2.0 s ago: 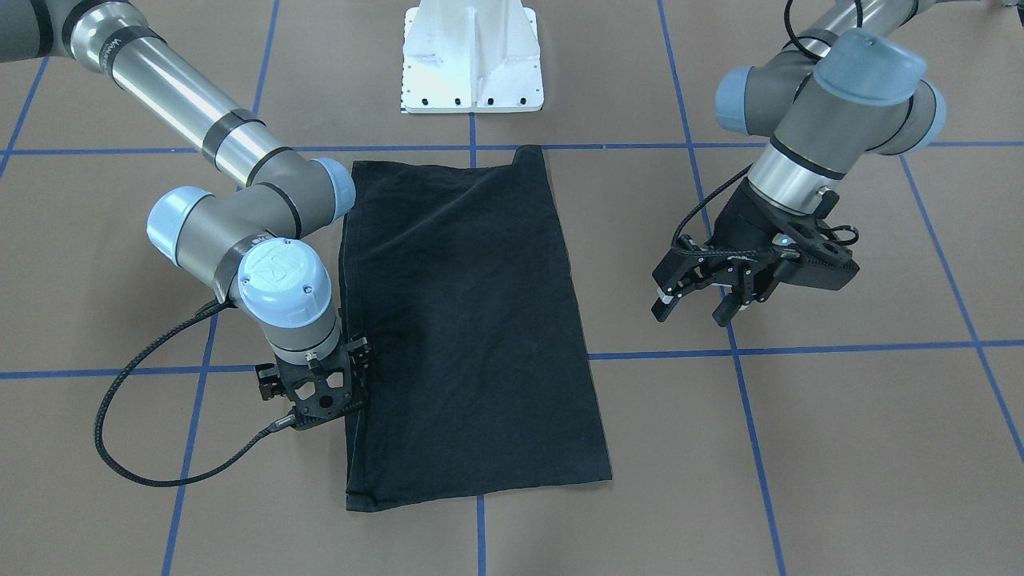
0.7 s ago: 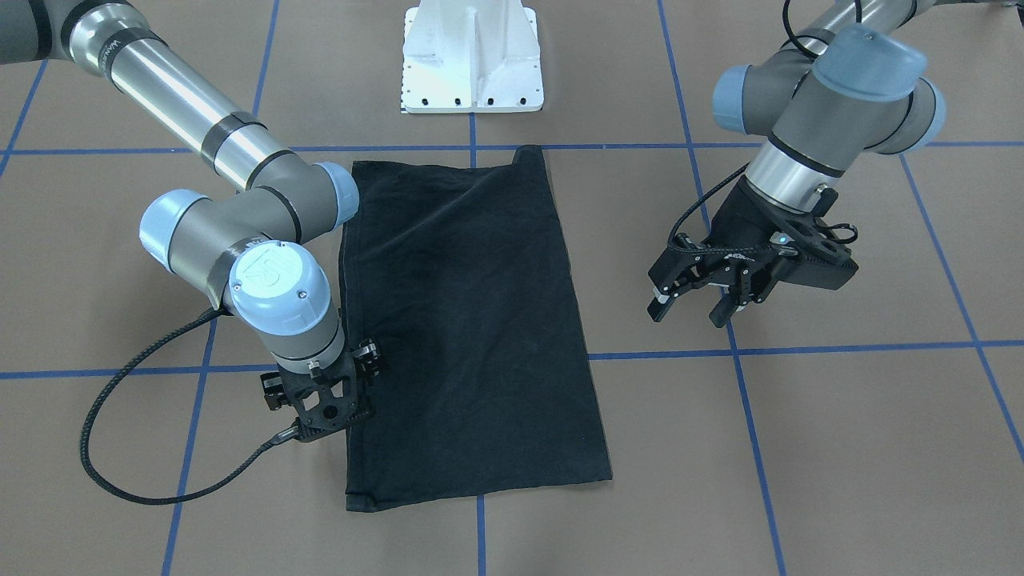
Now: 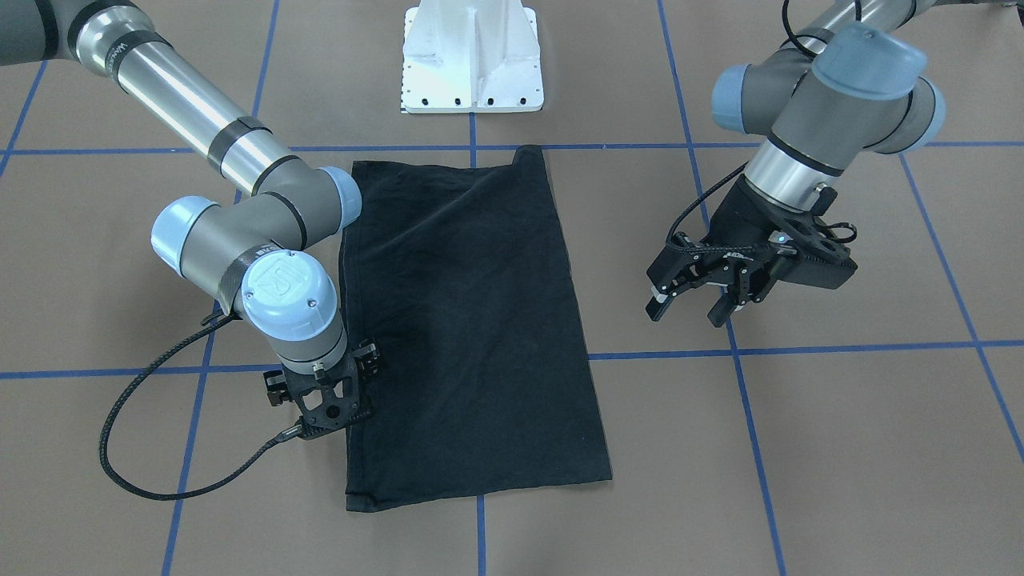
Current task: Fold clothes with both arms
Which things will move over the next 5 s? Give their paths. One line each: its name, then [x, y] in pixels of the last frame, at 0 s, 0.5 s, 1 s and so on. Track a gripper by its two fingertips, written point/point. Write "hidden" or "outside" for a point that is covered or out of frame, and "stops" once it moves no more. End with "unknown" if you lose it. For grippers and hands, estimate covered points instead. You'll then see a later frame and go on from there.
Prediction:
robot's left gripper: [710, 324]/[653, 318] [709, 323]/[651, 316] [708, 323]/[650, 316] [702, 308]/[645, 299] [658, 244]/[607, 235] [601, 178]/[561, 171] [564, 148]/[528, 144] [561, 147]/[526, 147] [549, 153]/[513, 154] [544, 158]/[512, 159] [541, 159]/[511, 160]
robot's right gripper: [367, 376]/[307, 398] [357, 380]/[297, 401] [352, 383]/[290, 404] [371, 354]/[309, 371] [372, 284]/[312, 296] [340, 217]/[283, 229] [341, 190]/[290, 205] [344, 185]/[294, 198] stops

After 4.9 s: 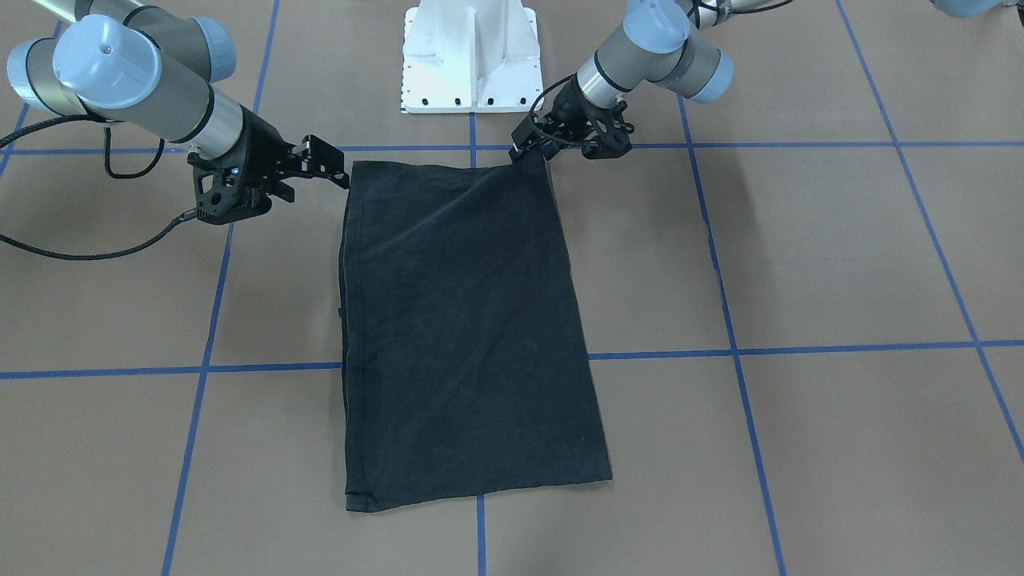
robot's left gripper: [542, 159]/[511, 160] [537, 160]/[510, 161] [532, 161]/[507, 162] [533, 162]/[508, 163] [533, 163]/[510, 165] [523, 163]/[516, 164] stops
robot's right gripper: [346, 182]/[296, 196] [345, 182]/[295, 196] [344, 183]/[294, 197] [345, 183]/[295, 196] [346, 182]/[296, 196] [346, 182]/[296, 196] [351, 181]/[302, 192] [384, 174]/[336, 179] [404, 168]/[357, 168] [400, 174]/[353, 172] [399, 174]/[353, 172]

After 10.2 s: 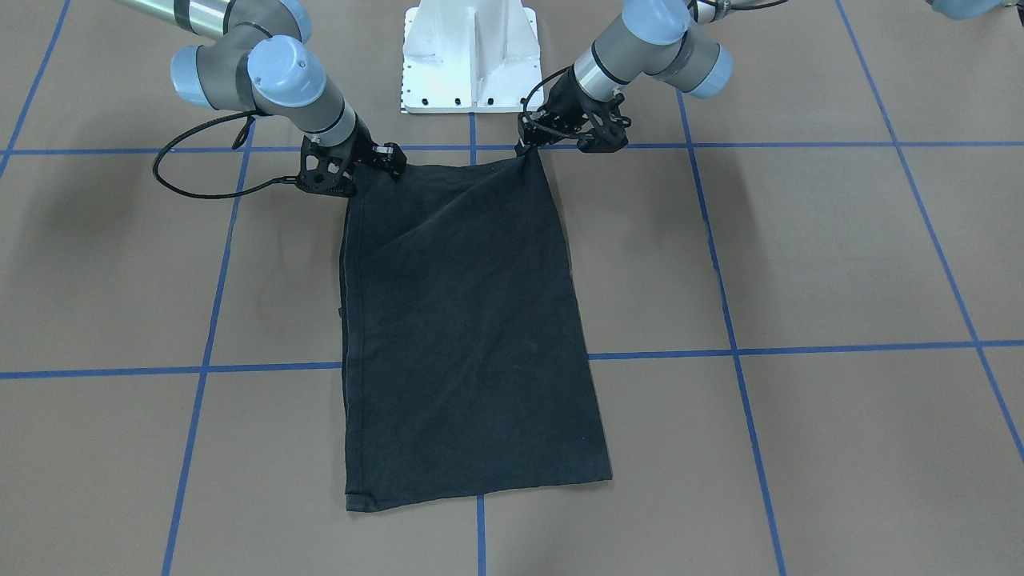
black cloth garment: [467, 333] [467, 333] [467, 333] [467, 333] [467, 333] [468, 323] [469, 308] [470, 293] [471, 304] [472, 322] [473, 341]
robot's left gripper: [519, 156]/[517, 156] [519, 156]/[517, 156] [519, 156]/[517, 156] [519, 156]/[517, 156] [519, 156]/[517, 156] [515, 136]/[512, 135] [525, 119]/[522, 119] [529, 114]/[526, 114] [532, 120]/[530, 119] [533, 181]/[530, 181] [549, 270]/[546, 270]
robot's right gripper: [397, 173]/[354, 169] [393, 175]/[360, 172] [392, 176]/[362, 173] [388, 175]/[373, 174] [382, 174]/[380, 174] [387, 162]/[385, 161] [388, 119]/[387, 119] [384, 113]/[383, 113] [359, 145]/[358, 145] [366, 191]/[365, 191] [364, 249]/[363, 249]

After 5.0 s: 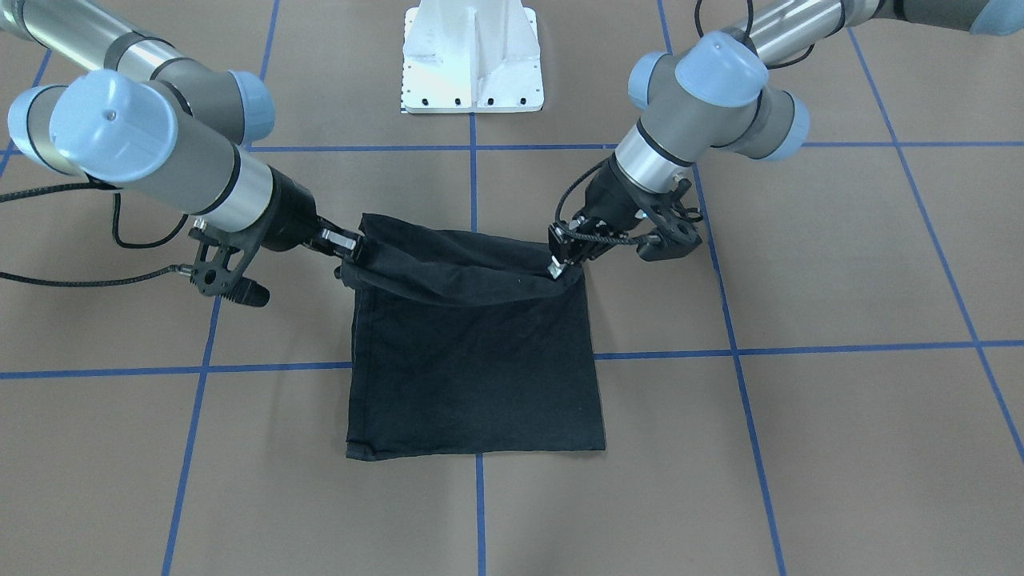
black cloth garment: [474, 342] [475, 350] [476, 358] [479, 366] [481, 372] stops
robot's left gripper: [553, 277]/[550, 277] [572, 320]/[569, 320] [568, 351]/[565, 351] [585, 370]/[582, 371] [602, 385]/[600, 386] [581, 392]/[578, 393] [574, 408]/[570, 410] [616, 422]/[584, 440] [643, 426]/[599, 454] [654, 427]/[610, 453] [663, 424]/[621, 451]
robot's right gripper: [365, 256]/[363, 255] [377, 324]/[376, 323] [382, 362]/[381, 361] [377, 377]/[375, 376] [365, 388]/[364, 387] [367, 389]/[365, 388] [370, 389]/[367, 387] [366, 405]/[333, 381] [419, 371]/[364, 345] [460, 349]/[398, 351] [441, 350]/[381, 372]

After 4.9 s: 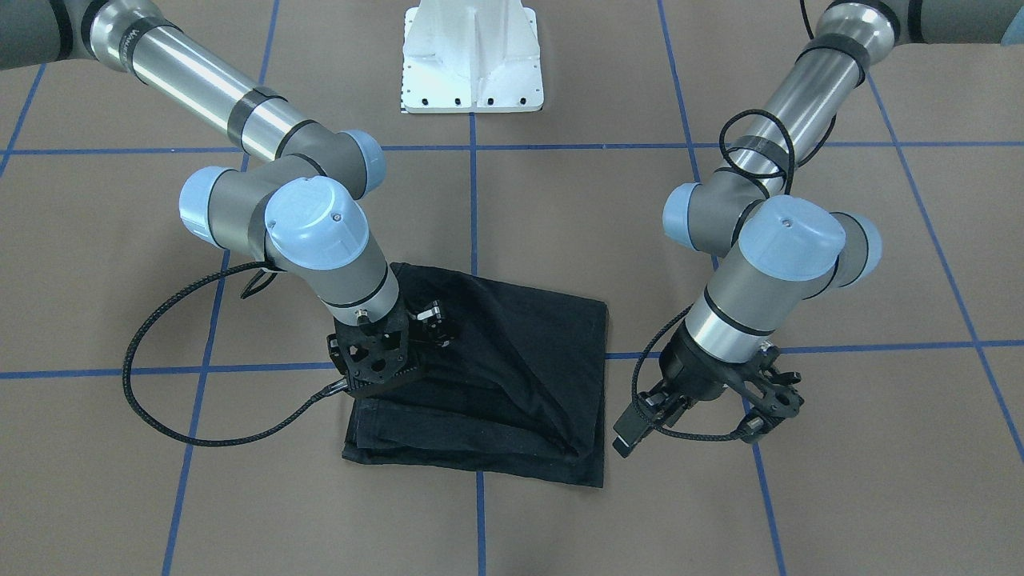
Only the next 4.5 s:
robot's right gripper: [443, 351]/[382, 371] [436, 350]/[384, 371] [427, 356]/[393, 370] [423, 361]/[394, 373] [420, 363]/[404, 370] [418, 364]/[402, 371] [415, 364]/[403, 369] [410, 369]/[409, 369] [405, 380]/[404, 380] [382, 400]/[381, 401]

